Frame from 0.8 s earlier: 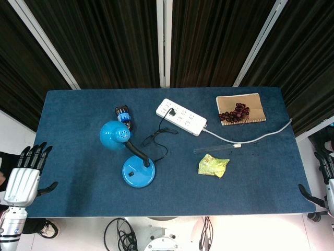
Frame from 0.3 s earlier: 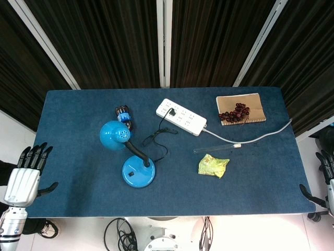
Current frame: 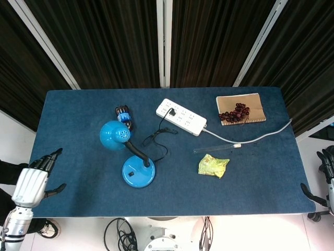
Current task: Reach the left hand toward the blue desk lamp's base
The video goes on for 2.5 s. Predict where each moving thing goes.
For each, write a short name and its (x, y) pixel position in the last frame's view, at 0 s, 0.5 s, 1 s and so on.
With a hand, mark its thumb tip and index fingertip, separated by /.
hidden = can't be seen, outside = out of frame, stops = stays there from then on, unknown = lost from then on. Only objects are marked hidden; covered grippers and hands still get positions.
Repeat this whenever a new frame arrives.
left robot hand: (65, 185)/(62, 149) (96, 189)/(104, 164) (110, 197)/(124, 174) (115, 194)/(130, 174) (117, 193)/(132, 174) (115, 191)/(127, 175)

